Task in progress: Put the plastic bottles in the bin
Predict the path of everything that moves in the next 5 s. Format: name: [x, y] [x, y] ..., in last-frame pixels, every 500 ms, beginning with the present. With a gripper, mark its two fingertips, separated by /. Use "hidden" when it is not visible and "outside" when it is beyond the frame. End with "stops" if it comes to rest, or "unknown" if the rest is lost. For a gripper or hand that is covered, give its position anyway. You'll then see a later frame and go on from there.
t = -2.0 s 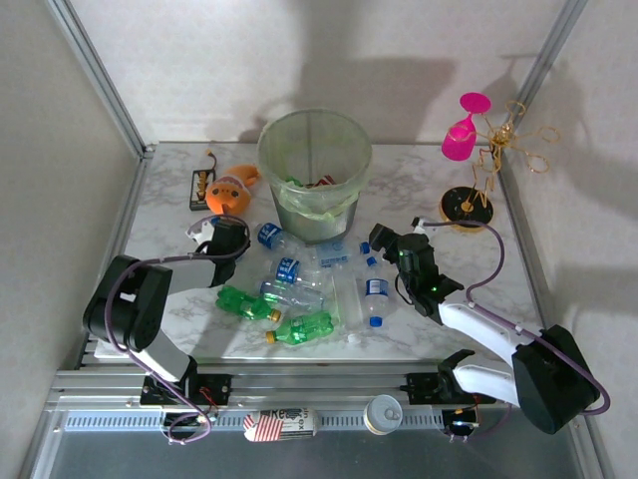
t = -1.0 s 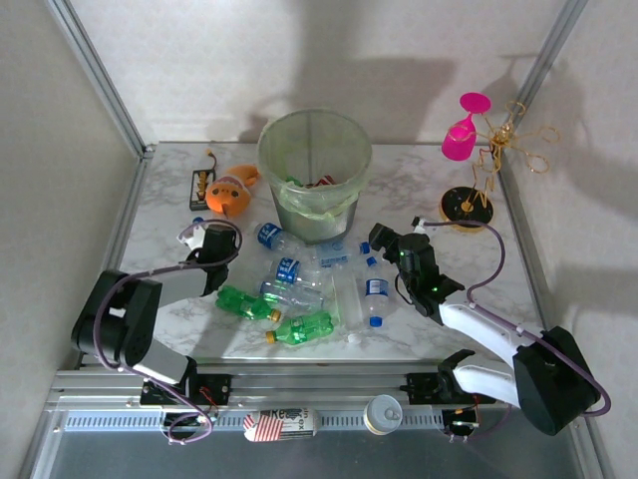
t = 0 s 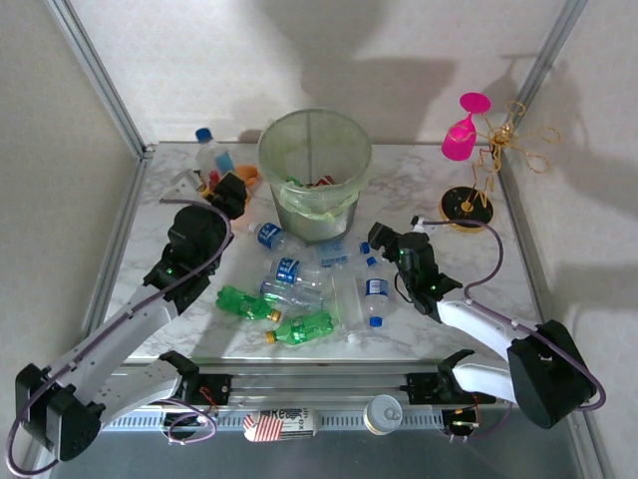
clear bottle with red and blue label: [216, 168] [285, 133] hidden hidden [302, 167] stops
small blue-capped bottle with blue label: [385, 246] [385, 246] [385, 246] [385, 246] [385, 246] [385, 246] [386, 246] [386, 246] [387, 245] [392, 226] [398, 200]
robot's left gripper: [218, 183]/[232, 173] [279, 149]/[298, 143] [303, 148]/[323, 143] [294, 147]/[330, 137] [243, 166]/[276, 153] [244, 235]/[267, 218] [242, 243]/[263, 225] [232, 247]/[252, 228] stops
robot's right gripper: [380, 226]/[408, 239] [388, 230]/[417, 243] [391, 233]/[420, 247] [392, 233]/[421, 247] [395, 239]/[421, 256] [392, 241]/[417, 261] [384, 230]/[406, 253] [383, 231]/[401, 252] [385, 235]/[396, 249] [389, 219]/[399, 230] [394, 191]/[406, 198]

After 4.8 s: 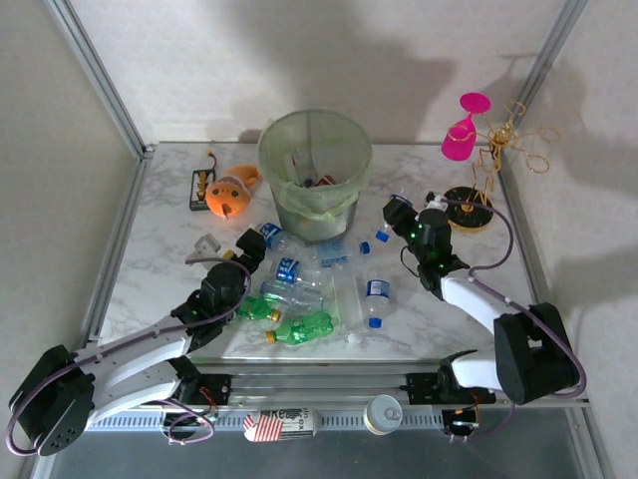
small blue-capped bottle with blue label: [395, 214] [399, 174] [361, 141] [316, 136] [316, 167] stops
green bottle with yellow cap: [247, 304] [247, 304] [247, 304] [247, 304] [247, 304] [247, 304] [247, 305] [246, 306] [245, 306] [243, 306] [223, 283]
robot's left gripper: [232, 250]/[252, 230] [230, 252]/[251, 232] [223, 254]/[242, 234] [209, 259]/[226, 238] [207, 261]/[225, 239] [208, 264]/[227, 242] [214, 268]/[238, 244] [216, 305]/[240, 279] [222, 310]/[246, 286] [228, 303]/[241, 287] [202, 282]/[212, 264]
robot's right gripper: [391, 202]/[403, 211] [393, 168]/[407, 173] [351, 121]/[366, 121] [300, 131]/[318, 129] [290, 130]/[319, 126] [337, 132]/[375, 128] [387, 188]/[423, 196] [389, 213]/[421, 225] [393, 214]/[425, 226] stops

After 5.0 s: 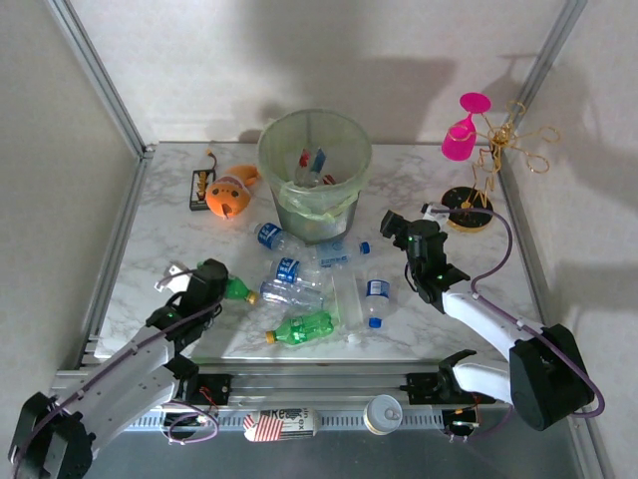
green bottle with yellow cap: [223, 283] [201, 204] [227, 118] [271, 142] [315, 166] [329, 171] [334, 171] stops
small blue-capped bottle with blue and white label: [377, 297] [377, 297] [377, 297] [377, 297] [377, 297] [377, 297] [377, 297] [377, 297] [377, 297] [378, 297] [379, 283]
robot's left gripper: [203, 283]/[212, 265] [177, 201]/[188, 184] [205, 107]/[223, 94] [284, 101]/[306, 95] [302, 131]/[329, 128] [292, 127]/[331, 123] [231, 171]/[265, 159] [210, 255]/[228, 233] [216, 260]/[230, 237] stops
robot's right gripper: [394, 214]/[426, 227] [390, 217]/[421, 228] [379, 227]/[411, 235] [380, 225]/[411, 232] [385, 231]/[417, 238] [384, 234]/[414, 242] [374, 243]/[404, 251] [368, 268]/[393, 276] [366, 280]/[387, 287] [367, 281]/[387, 288] [371, 281]/[388, 286]

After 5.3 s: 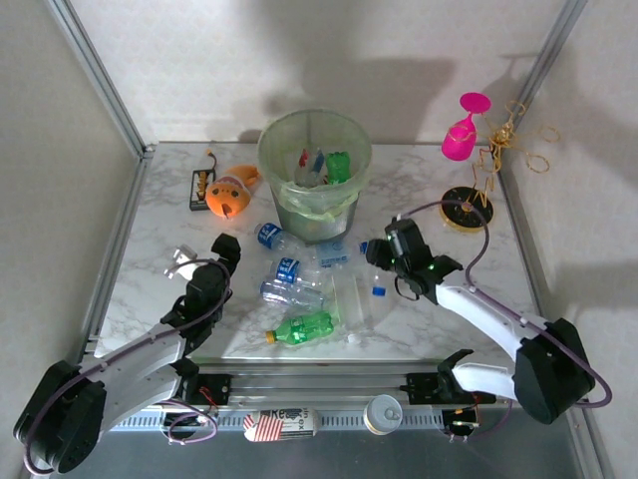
green bottle with yellow cap: [338, 171] [338, 171] [338, 171] [340, 171] [342, 173] [345, 173] [346, 173] [350, 170] stops
small blue-capped bottle with blue and white label: [382, 262] [379, 166] [341, 149] [317, 154] [315, 176] [314, 176] [314, 177] [318, 174] stops
robot's left gripper: [211, 260]/[225, 236] [217, 261]/[233, 239] [215, 260]/[230, 238] [209, 264]/[224, 242] [209, 265]/[224, 243] [228, 260]/[246, 238] [255, 246]/[277, 225] [264, 236]/[289, 217] [268, 238]/[293, 220] [268, 239]/[288, 225] [259, 238]/[274, 227]
robot's right gripper: [374, 248]/[391, 252] [370, 149]/[390, 151] [328, 113]/[346, 112] [297, 132]/[317, 131] [296, 126]/[328, 124] [337, 146]/[373, 143] [374, 201]/[409, 206] [383, 224]/[414, 235] stops

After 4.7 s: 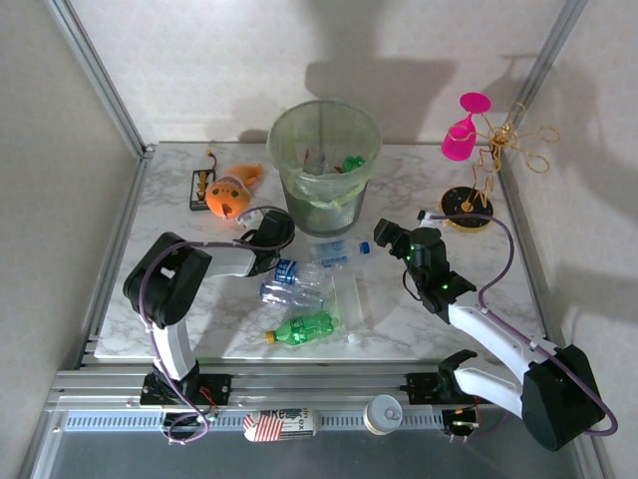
white-capped bottle with blue label: [280, 238] [262, 224] [232, 200] [247, 141] [305, 115] [330, 141] [333, 156] stops
robot's left gripper: [266, 239]/[282, 227] [253, 232]/[268, 221] [226, 208]/[242, 197] [235, 149]/[253, 141] [303, 114]/[322, 110] [314, 136]/[344, 132] [301, 134]/[335, 130] [244, 196]/[274, 183] [241, 244]/[263, 225] stops
robot's right gripper: [385, 222]/[415, 233] [384, 222]/[413, 234] [371, 223]/[399, 234] [365, 226]/[392, 235] [370, 233]/[397, 243] [376, 238]/[402, 249] [369, 245]/[396, 254] [351, 258]/[378, 265] [332, 266]/[361, 271] [329, 276]/[357, 279] [332, 278]/[356, 280]

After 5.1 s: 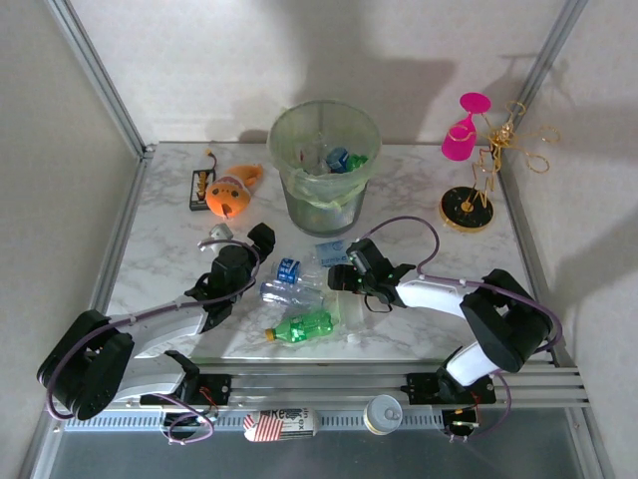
square clear bottle with white cap: [350, 304] [356, 303] [373, 262] [351, 190] [328, 118] [322, 124] [319, 150] [318, 161] stops
robot's left gripper: [243, 246]/[263, 226] [242, 245]/[263, 225] [237, 245]/[258, 226] [225, 253]/[247, 234] [220, 258]/[241, 239] [215, 262]/[236, 243] [219, 266]/[239, 247] [233, 276]/[254, 256] [255, 300]/[274, 277] [274, 298]/[295, 274] [279, 294]/[297, 274]
robot's right gripper: [334, 278]/[357, 280] [341, 279]/[360, 281] [360, 235]/[379, 238] [372, 132]/[394, 134] [321, 74]/[342, 75] [300, 95]/[324, 97] [305, 102]/[339, 102] [338, 150]/[375, 147] [353, 194]/[387, 193] [364, 201]/[398, 201] [372, 205]/[407, 207]

